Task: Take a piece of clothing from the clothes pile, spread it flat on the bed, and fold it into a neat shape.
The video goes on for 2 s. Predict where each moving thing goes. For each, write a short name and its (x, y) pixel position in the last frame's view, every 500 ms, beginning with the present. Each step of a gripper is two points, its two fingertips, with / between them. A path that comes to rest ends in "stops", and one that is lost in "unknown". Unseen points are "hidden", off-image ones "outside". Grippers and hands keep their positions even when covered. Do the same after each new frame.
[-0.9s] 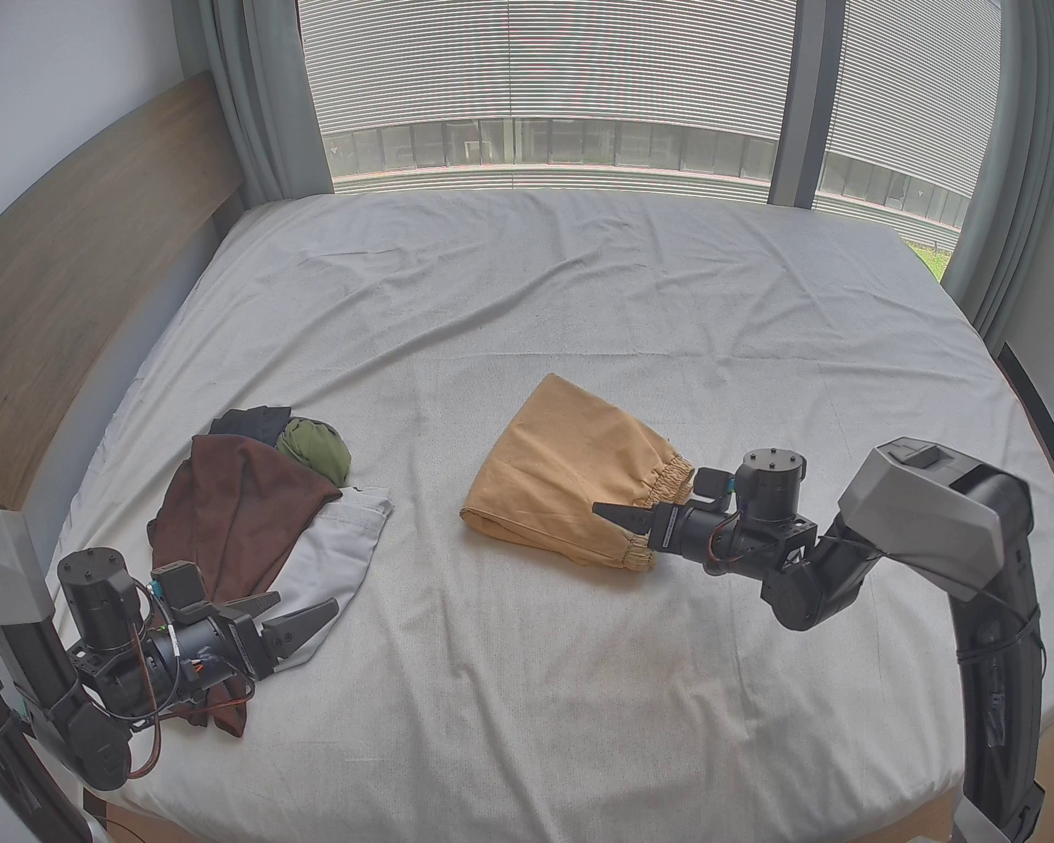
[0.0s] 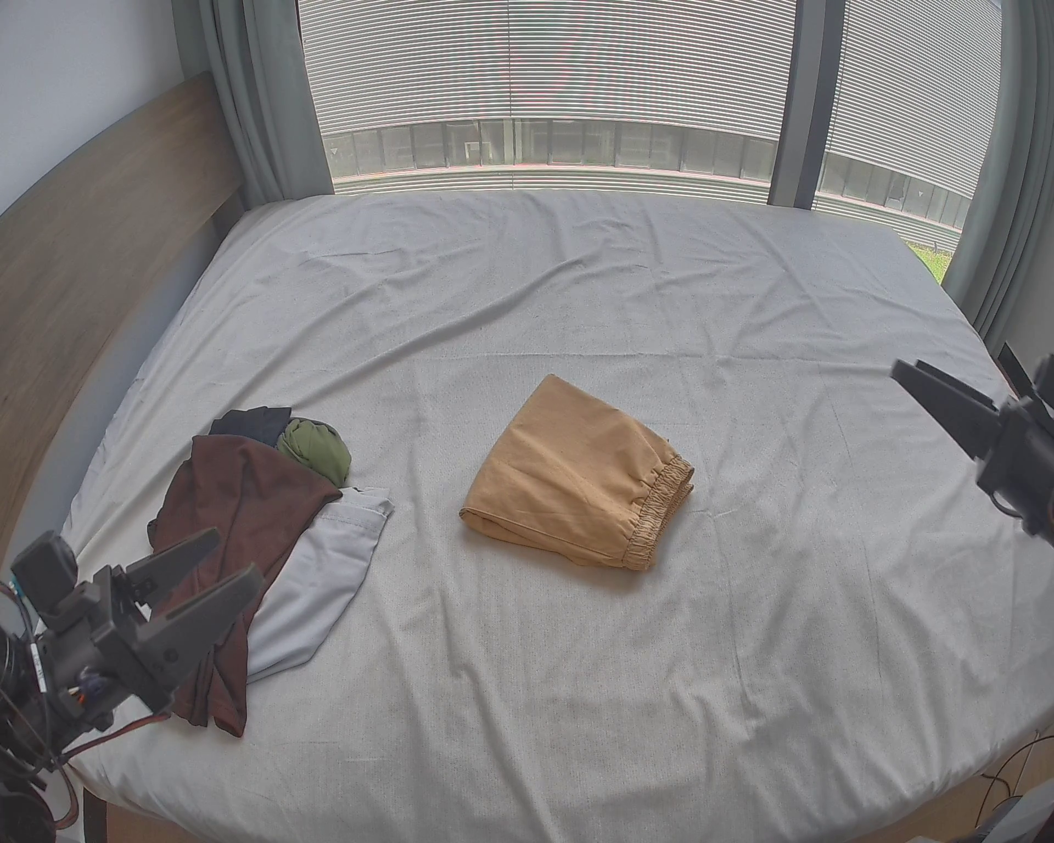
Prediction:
robot's left gripper: (215, 530)/(253, 569) (164, 697)/(198, 767) (128, 738)/(174, 826) (63, 702)/(128, 752) (45, 704)/(117, 744)
robot's right gripper: (898, 359)/(919, 360) (1017, 535)/(1023, 490) (962, 747)/(998, 681) (1002, 695)/(1053, 663) (996, 702)/(1050, 664)

